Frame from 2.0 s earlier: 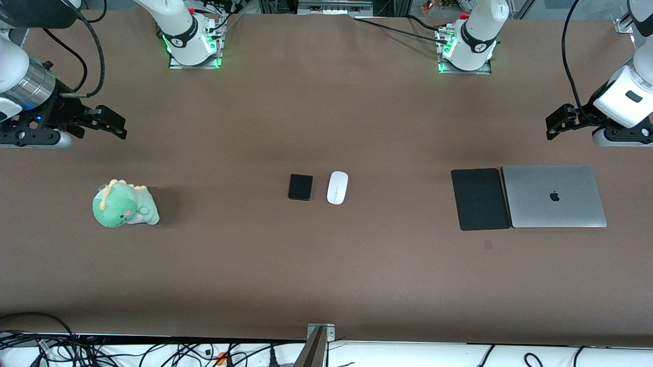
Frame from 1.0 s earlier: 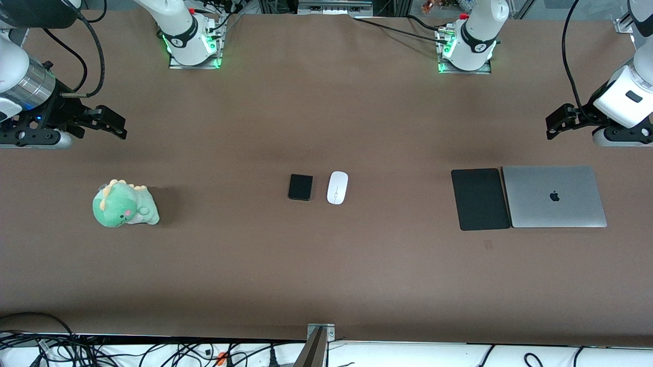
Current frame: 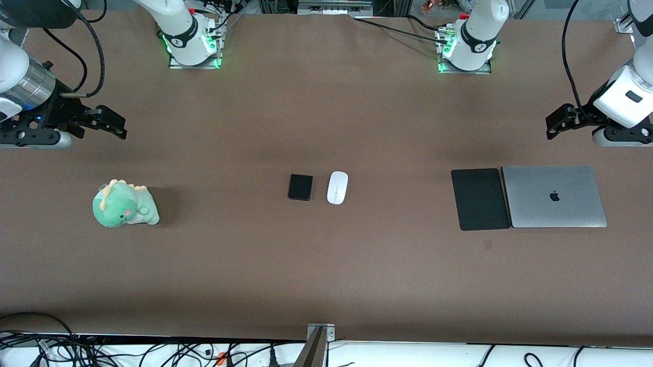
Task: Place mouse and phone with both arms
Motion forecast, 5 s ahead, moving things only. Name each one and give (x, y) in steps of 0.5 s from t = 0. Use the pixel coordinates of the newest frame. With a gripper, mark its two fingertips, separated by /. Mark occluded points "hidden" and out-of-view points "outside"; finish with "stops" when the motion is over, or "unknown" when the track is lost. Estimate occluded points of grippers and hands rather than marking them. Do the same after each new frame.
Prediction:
robot's left gripper: (550, 136)/(592, 136) (550, 136)/(592, 136) (550, 136)/(592, 136) (548, 134)/(590, 135) (536, 127)/(575, 128) (493, 152)/(527, 156) (427, 178)/(458, 185) (365, 179)/(395, 179) (340, 183)/(367, 184) (327, 182)/(353, 187) (324, 180)/(349, 187)
robot's right gripper: (85, 135)/(123, 136) (85, 135)/(123, 136) (85, 135)/(123, 136) (85, 135)/(123, 136) (85, 135)/(123, 136) (85, 135)/(123, 136) (85, 135)/(123, 136) (86, 135)/(126, 135) (94, 145)/(133, 145) (106, 154)/(143, 154) (109, 151)/(147, 146)

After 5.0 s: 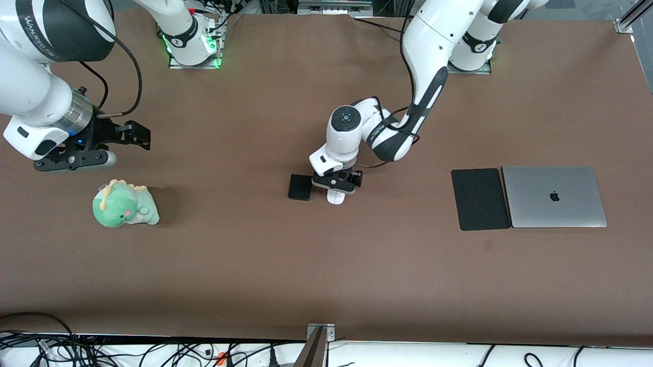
white computer mouse: (338, 188) (339, 188) (353, 197) (411, 203) (470, 209) (508, 211) (499, 208) (491, 204) (488, 200) stops
small black phone: (300, 188) (300, 188) (300, 188) (300, 188) (300, 188) (300, 188) (300, 188) (300, 188) (299, 188) (265, 191) (231, 195)
robot's left gripper: (325, 180)/(349, 187) (327, 183)/(346, 188) (345, 192)/(362, 195) (424, 196)/(445, 200) (489, 209)/(509, 211) (499, 212)/(518, 213) (490, 209)/(509, 209) (482, 203)/(500, 201) (478, 199)/(498, 197) (482, 202)/(511, 199) (515, 196)/(550, 194)
robot's right gripper: (109, 151)/(147, 146) (114, 148)/(151, 143) (127, 150)/(163, 144) (168, 161)/(201, 158) (245, 173)/(274, 175) (287, 173)/(313, 175) (284, 180)/(310, 182) (287, 181)/(313, 182) (289, 182)/(312, 184) (286, 185)/(307, 186) (237, 199)/(260, 197)

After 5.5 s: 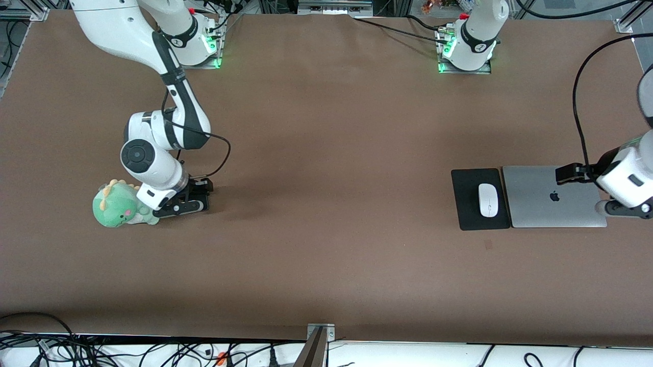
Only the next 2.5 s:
robot's left gripper: (560, 180)/(602, 181) (572, 167)/(616, 167) (567, 153)/(610, 153) (565, 144)/(608, 149) stops
robot's right gripper: (183, 196)/(206, 192) (180, 195)/(202, 191) (179, 196)/(201, 195) (175, 201)/(202, 200) (159, 177)/(190, 174) (116, 134)/(150, 129)

